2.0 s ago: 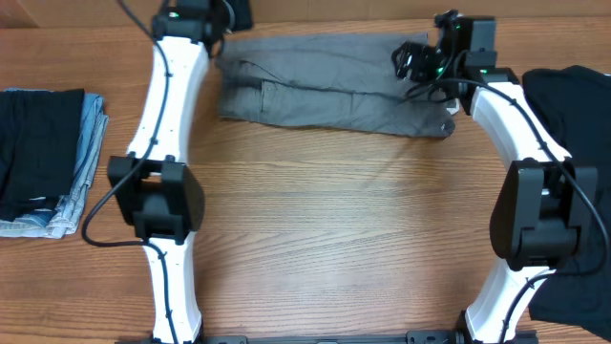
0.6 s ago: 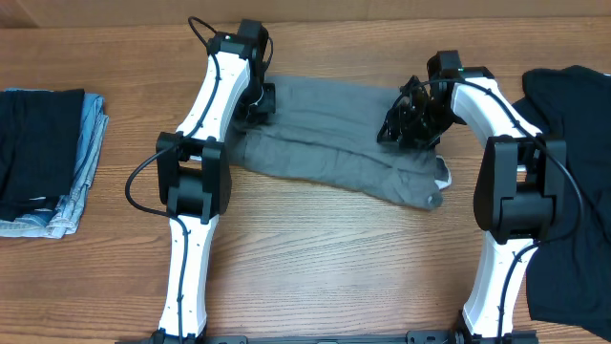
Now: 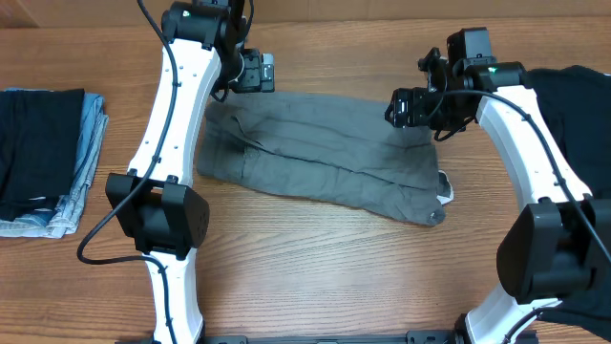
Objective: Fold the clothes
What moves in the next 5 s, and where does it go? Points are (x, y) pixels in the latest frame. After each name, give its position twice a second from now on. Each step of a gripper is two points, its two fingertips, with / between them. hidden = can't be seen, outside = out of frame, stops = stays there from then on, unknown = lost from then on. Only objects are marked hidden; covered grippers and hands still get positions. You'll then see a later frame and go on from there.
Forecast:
grey shorts: (323, 154) (323, 154) (323, 154) (325, 152) (329, 149) (334, 146) stops
robot's left gripper: (219, 91)/(266, 88) (218, 95)/(260, 98) (222, 104)/(259, 105) (235, 63)/(236, 63) (214, 66)/(255, 67) (236, 105)/(236, 105) (237, 130)/(238, 129) (225, 109)/(252, 105) (251, 92)/(251, 92) (239, 127)/(252, 128) (233, 126)/(245, 127)
robot's right gripper: (387, 119)/(427, 121) (392, 115)/(432, 113) (391, 119)/(427, 117) (412, 89)/(412, 89) (413, 91)/(413, 91) (413, 91)/(413, 91) (412, 89)/(415, 89) (398, 98)/(436, 97) (431, 145)/(462, 157) (413, 153)/(442, 169) (412, 134)/(412, 134)

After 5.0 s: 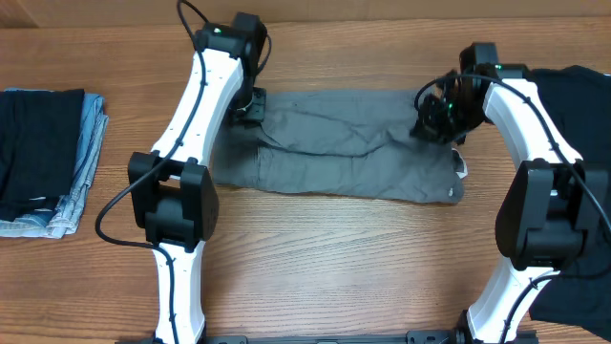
grey shorts: (336, 144) (345, 133) (347, 131) (347, 131) (347, 131) (347, 131) (345, 127) (345, 127) (345, 127) (344, 126) (338, 124)
robot's left gripper: (233, 126)/(245, 127) (238, 105)/(248, 105) (256, 104)/(266, 105) (302, 104)/(321, 122) (300, 104)/(317, 130) (309, 115)/(311, 118) (287, 81)/(292, 87) (295, 66)/(305, 70) (281, 103)/(286, 104) (266, 113)/(273, 114) (257, 81)/(273, 84)
robot's right gripper: (412, 134)/(412, 134) (421, 85)/(421, 86) (396, 51)/(428, 66) (407, 103)/(440, 122) (411, 113)/(447, 131) (413, 113)/(449, 130) (416, 113)/(453, 130) (394, 110)/(412, 109) (367, 91)/(368, 91) (412, 87)/(412, 87) (446, 69)/(449, 69)

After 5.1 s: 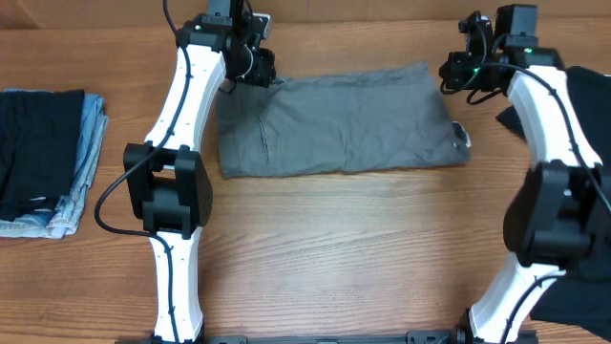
grey shorts: (337, 123) (337, 123) (337, 123) (337, 123) (340, 123) (346, 124) (326, 127) (316, 129) (314, 139) (319, 146) (319, 146)
robot's left gripper: (257, 72)/(274, 75) (252, 108)/(271, 110) (247, 85)/(271, 88) (240, 88)/(275, 90) (240, 88)/(275, 91) (257, 88)/(286, 87) (257, 81)/(287, 79) (242, 81)/(272, 77) stops
robot's right gripper: (439, 73)/(443, 73) (429, 141)/(432, 142) (425, 112)/(452, 113) (437, 140)/(473, 148) (432, 150)/(432, 150) (474, 127)/(474, 127) (387, 128)/(388, 128) (342, 144)/(342, 143) (340, 172)/(340, 172) (332, 128)/(360, 111) (344, 94)/(379, 86)

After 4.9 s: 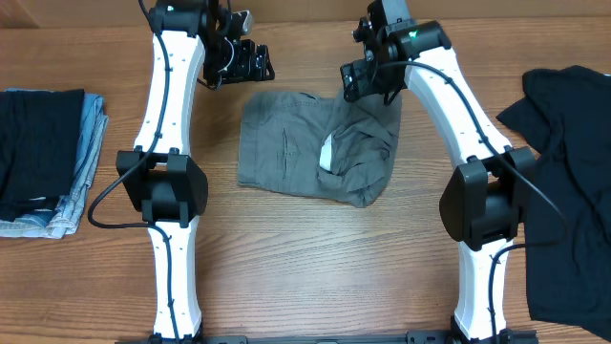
grey shorts: (319, 146) (318, 146) (318, 146) (319, 145) (319, 144) (319, 145) (322, 145) (306, 153) (314, 153) stops
robot's left gripper: (240, 79)/(273, 75) (240, 79)/(273, 75) (240, 79)/(273, 75) (239, 79)/(273, 75) (239, 79)/(273, 75) (240, 78)/(272, 74) (256, 78)/(256, 78) (307, 88)/(307, 88) (349, 134)/(349, 134) (368, 176)/(368, 176) (353, 199)/(353, 199)
robot's right gripper: (346, 91)/(382, 82) (357, 94)/(358, 94) (323, 123)/(355, 107) (321, 167)/(355, 153) (360, 186)/(360, 186) (330, 151)/(353, 140) (375, 154)/(375, 154) (351, 182)/(351, 182) (405, 116)/(406, 116) (374, 121)/(374, 121) (359, 142)/(359, 142)

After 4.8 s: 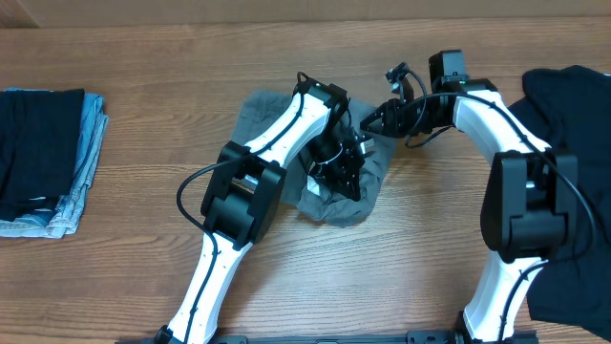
grey shorts: (317, 154) (310, 153) (308, 153) (306, 153) (317, 145) (330, 138) (330, 138) (325, 137) (338, 134) (357, 132) (332, 151)
robot's left gripper: (360, 200)/(360, 200) (345, 199)/(345, 199) (335, 119)/(342, 121) (211, 104)/(249, 103) (214, 106)/(250, 105) (225, 104)/(256, 100) (240, 111)/(276, 107) (230, 111)/(267, 107) (235, 106)/(270, 103) (232, 75)/(272, 71) (211, 71)/(251, 65)
robot's right gripper: (362, 127)/(363, 127) (372, 136)/(372, 136) (375, 129)/(375, 129) (333, 169)/(335, 169) (365, 196)/(366, 195) (368, 120)/(394, 114) (409, 140)/(433, 144) (384, 137)/(394, 137) (390, 125)/(390, 125) (429, 104)/(429, 104) (352, 141)/(352, 141)

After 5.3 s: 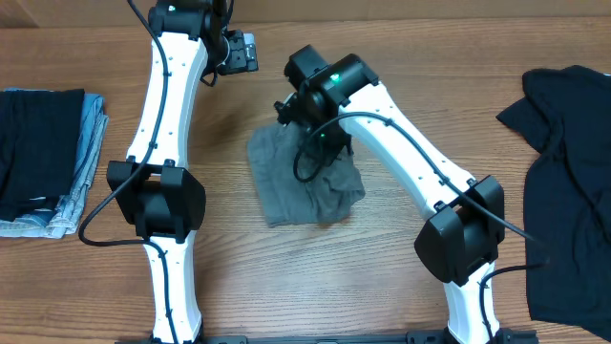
grey shorts: (305, 167) (336, 150) (389, 124) (390, 127) (375, 133) (359, 136) (350, 137) (342, 137) stops
robot's left gripper: (209, 70)/(250, 64) (227, 84)/(227, 84) (298, 115)/(298, 115) (352, 158)/(352, 158) (345, 156)/(345, 156) (326, 149)/(326, 149) (279, 117)/(280, 117) (318, 93)/(318, 93) (361, 127)/(361, 127) (326, 127)/(326, 127) (298, 130)/(298, 130)
robot's right gripper: (321, 154)/(321, 154) (337, 135)/(337, 135) (451, 96)/(452, 96) (429, 104)/(429, 104) (378, 134)/(378, 134) (349, 152)/(349, 151) (302, 162)/(329, 146) (360, 94)/(385, 87) (377, 89)/(377, 89) (346, 99)/(346, 99) (334, 94)/(335, 94)

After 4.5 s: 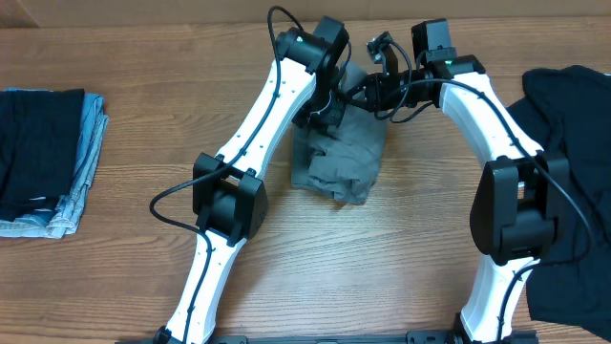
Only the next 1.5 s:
robot's left gripper: (325, 129)/(325, 129) (295, 128)/(295, 128) (317, 113)/(317, 113) (356, 130)/(356, 130)
robot's right gripper: (344, 99)/(344, 99) (334, 94)/(334, 94) (311, 101)/(312, 101) (315, 100)/(315, 100)

